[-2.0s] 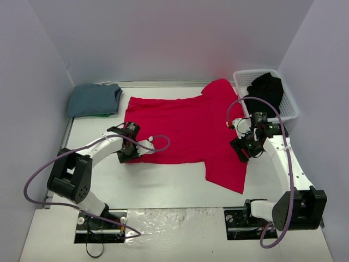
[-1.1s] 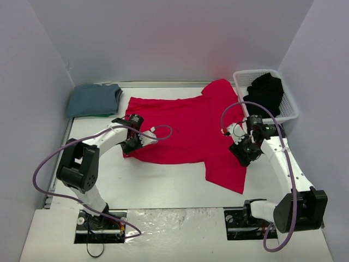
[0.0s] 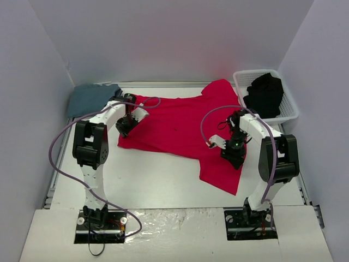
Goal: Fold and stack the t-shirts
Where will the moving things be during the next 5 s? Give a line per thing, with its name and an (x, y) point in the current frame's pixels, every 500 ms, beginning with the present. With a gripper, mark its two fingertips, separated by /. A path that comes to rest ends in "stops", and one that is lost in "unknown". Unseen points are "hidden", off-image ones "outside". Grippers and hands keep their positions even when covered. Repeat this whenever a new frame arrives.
robot's left gripper: (123, 137)/(124, 138) (123, 137)/(124, 138) (122, 137)/(123, 138) (120, 126)/(121, 126) (118, 129)/(118, 130) (117, 131)/(118, 132) (115, 135)/(116, 136) stops
robot's right gripper: (236, 169)/(236, 163) (231, 165)/(232, 160) (229, 158)/(231, 155) (223, 141)/(225, 138) (234, 149)/(236, 143) (236, 172)/(237, 166) (230, 174)/(230, 167) (229, 174)/(229, 167) (229, 175)/(230, 168) (229, 175)/(230, 168) (229, 169)/(230, 168)

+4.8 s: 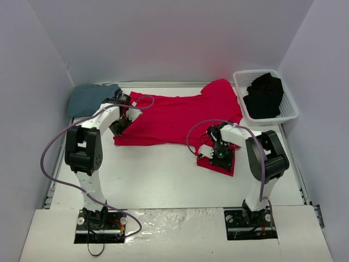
robot's left gripper: (115, 136)/(116, 136) (115, 136)/(116, 136) (117, 133)/(118, 133) (116, 134)/(117, 135) (114, 152)/(115, 153) (114, 149)/(115, 150) (110, 149)/(111, 150) stops
robot's right gripper: (229, 171)/(230, 168) (228, 168)/(229, 167) (222, 147)/(224, 143) (225, 149)/(227, 145) (234, 154)/(239, 147) (242, 167)/(245, 159) (237, 171)/(237, 161) (229, 173)/(229, 163) (224, 176)/(224, 167) (223, 178)/(223, 167) (223, 179)/(222, 168)

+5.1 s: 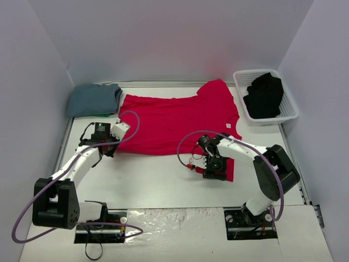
red t-shirt: (184, 127) (184, 127) (184, 128) (184, 128) (184, 128) (184, 128) (184, 128) (183, 126) (181, 125) (178, 122) (176, 121)
robot's left gripper: (110, 149)/(111, 150) (110, 149)/(111, 150) (110, 149)/(111, 150) (110, 149)/(111, 149) (111, 149)/(111, 149) (111, 148)/(111, 148) (110, 147)/(111, 148) (110, 145)/(111, 145) (112, 136)/(113, 137) (114, 132)/(115, 132) (116, 128)/(116, 129)
robot's right gripper: (223, 180)/(222, 169) (222, 181)/(221, 171) (221, 179)/(221, 171) (221, 179)/(221, 175) (220, 179)/(220, 178) (220, 176)/(221, 175) (225, 170)/(225, 169) (223, 153)/(223, 152) (219, 137)/(220, 136) (216, 128)/(216, 127) (217, 123)/(217, 122)

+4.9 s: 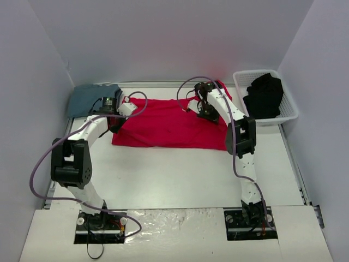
robot's left gripper: (116, 128)/(116, 129) (116, 130)/(117, 130) (116, 129)/(117, 129) (116, 130)/(116, 130) (112, 128)/(115, 130) (106, 129)/(110, 133) (107, 139)/(111, 142) (109, 141)/(113, 144) (109, 144)/(113, 148) (111, 142)/(115, 146) (115, 141)/(116, 141)
robot's right gripper: (217, 124)/(217, 123) (216, 124)/(217, 123) (215, 120)/(216, 117) (218, 121)/(222, 114) (229, 129)/(236, 120) (225, 138)/(234, 129) (230, 147)/(240, 140) (233, 150)/(237, 147) stops

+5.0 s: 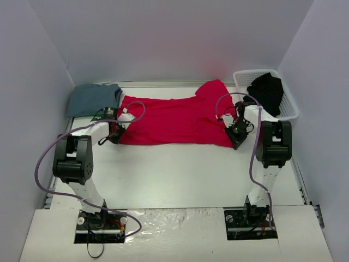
red t-shirt: (179, 119) (178, 123) (178, 128) (178, 129) (178, 129) (178, 130) (177, 131) (177, 131) (177, 132) (178, 134) (181, 140)
robot's left gripper: (115, 141)/(116, 141) (105, 144)/(105, 145) (105, 156)/(107, 157) (103, 153)/(106, 156) (106, 120)/(110, 122) (111, 119)/(115, 120) (112, 121)/(116, 122) (122, 129)/(123, 129) (124, 134)/(125, 135) (126, 137)/(126, 137) (129, 147)/(130, 148)
robot's right gripper: (235, 149)/(235, 148) (240, 148)/(240, 148) (240, 148)/(241, 148) (240, 146)/(245, 142) (228, 113)/(234, 108) (213, 115)/(216, 113) (213, 122)/(214, 122) (214, 125)/(215, 125) (214, 126)/(215, 125) (216, 130)/(216, 129) (218, 135)/(219, 135)

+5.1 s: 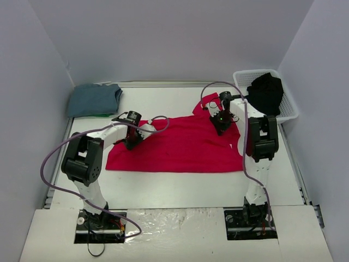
red t-shirt: (181, 141) (184, 148) stops
robot's left gripper: (130, 149)/(130, 149) (132, 159)/(132, 159) (124, 132)/(125, 134) (119, 140)/(120, 141) (119, 139)/(121, 141) (121, 135)/(122, 136) (121, 134)/(122, 134) (120, 126)/(120, 127) (118, 122)/(118, 122) (118, 123)/(119, 124) (117, 127)/(118, 127)
robot's right gripper: (219, 136)/(219, 135) (222, 141)/(222, 140) (219, 143)/(223, 139) (216, 143)/(220, 140) (216, 146)/(220, 142) (215, 147)/(220, 143) (217, 147)/(220, 144) (218, 147)/(222, 144) (222, 134)/(228, 129) (217, 112)/(224, 108) (215, 97)/(222, 94)

